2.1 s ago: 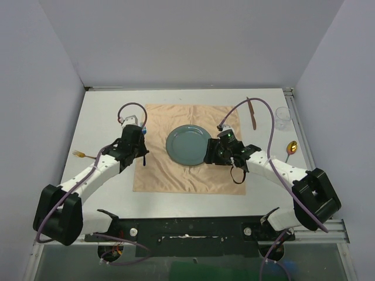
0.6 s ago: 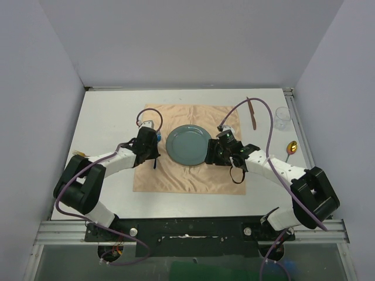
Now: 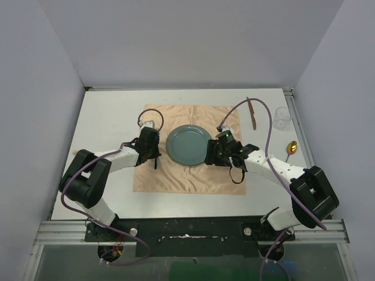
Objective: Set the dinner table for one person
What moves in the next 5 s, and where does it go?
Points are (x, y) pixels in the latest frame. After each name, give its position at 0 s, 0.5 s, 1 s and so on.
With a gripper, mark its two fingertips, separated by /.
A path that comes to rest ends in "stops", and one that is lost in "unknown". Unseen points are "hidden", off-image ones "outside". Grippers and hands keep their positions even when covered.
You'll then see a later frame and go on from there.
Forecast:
robot's left gripper: (155, 152)/(157, 152) (156, 145)/(157, 144) (156, 146)/(157, 146) (155, 147)/(158, 146) (151, 139)/(158, 139) (116, 126)/(122, 123) (106, 159)/(108, 156) (105, 156)/(107, 154) (105, 163)/(106, 160) stops
robot's right gripper: (205, 161)/(216, 162) (205, 162)/(215, 162) (205, 162)/(216, 163) (205, 162)/(216, 163) (204, 162)/(215, 162) (202, 161)/(213, 162) (204, 165)/(214, 165) (210, 172)/(220, 172) stops

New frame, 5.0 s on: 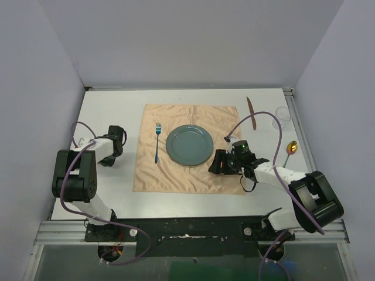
gold fork with dark handle: hidden (107, 152) hidden (138, 141) (140, 141) (143, 141) (145, 142) stops
robot's left gripper: (104, 164)/(105, 163) (123, 154)/(124, 153) (132, 145)/(134, 144) (141, 152)/(143, 151) (143, 159)/(145, 159) (143, 155)/(145, 155) (143, 153)/(144, 153) (143, 154)/(145, 154) (144, 155)/(146, 155) (143, 158)/(145, 158) (144, 159)/(145, 159)
robot's right gripper: (209, 170)/(219, 170) (207, 168)/(216, 169) (207, 167)/(217, 168) (215, 149)/(229, 151) (217, 150)/(231, 152) (216, 150)/(229, 152) (213, 155)/(227, 156) (210, 155)/(224, 157) stops

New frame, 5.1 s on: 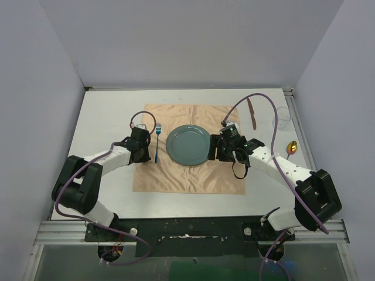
robot's left gripper: (144, 159)/(145, 158) (142, 159)/(148, 158) (140, 146)/(146, 145) (144, 136)/(151, 135) (149, 141)/(156, 141) (150, 143)/(157, 143) (156, 148)/(162, 148) (158, 148)/(165, 148) (153, 146)/(159, 146) stops
robot's right gripper: (209, 157)/(223, 158) (209, 157)/(222, 158) (213, 148)/(227, 149) (245, 113)/(258, 116) (250, 113)/(262, 114) (255, 118)/(266, 120) (250, 117)/(261, 120) (243, 111)/(254, 114) (238, 116)/(249, 118) stops

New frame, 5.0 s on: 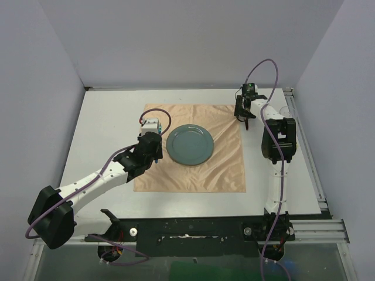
robot's left gripper: (153, 147)/(159, 147) (154, 149)/(161, 149) (156, 151)/(162, 152) (158, 154)/(164, 154) (159, 154)/(165, 154) (158, 154)/(164, 155) stops
robot's right gripper: (239, 116)/(248, 117) (240, 117)/(249, 118) (240, 119)/(250, 120) (240, 111)/(249, 112) (243, 113)/(252, 114) (244, 115)/(253, 116) (244, 118)/(251, 119) (244, 117)/(247, 117) (244, 117)/(246, 118) (244, 124)/(247, 125) (243, 120)/(247, 121)

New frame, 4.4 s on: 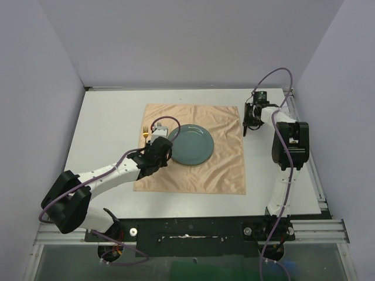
copper knife: (245, 119) (245, 118) (245, 117) (246, 115) (246, 118) (243, 124) (241, 128) (241, 129) (234, 137) (230, 140) (231, 141)
robot's left gripper: (157, 157)/(162, 157) (157, 157)/(162, 157) (157, 157)/(162, 157) (157, 157)/(162, 157) (157, 157)/(162, 158) (157, 159)/(162, 159) (157, 160)/(163, 160) (157, 161)/(162, 161) (153, 154)/(158, 154) (147, 151)/(153, 150) (147, 151)/(153, 151)
robot's right gripper: (244, 124)/(247, 125) (243, 121)/(247, 122) (242, 119)/(248, 120) (245, 118)/(246, 118) (244, 119)/(246, 119) (242, 129)/(244, 129) (241, 128)/(244, 128) (241, 130)/(244, 130) (232, 137)/(234, 138) (229, 143)/(232, 143) (231, 144)/(233, 144)

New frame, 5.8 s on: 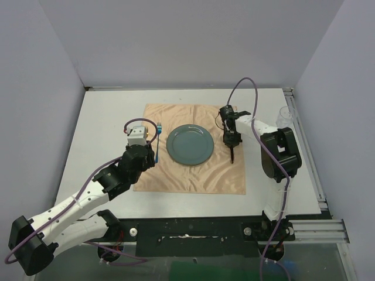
robot's right gripper: (230, 146)/(232, 146) (226, 145)/(234, 145) (244, 126)/(254, 126) (279, 143)/(289, 146) (288, 163)/(296, 168) (282, 157)/(289, 162) (281, 158)/(286, 162) (282, 159)/(288, 162) (286, 161)/(292, 165) (287, 157)/(291, 160) (289, 152)/(291, 153)

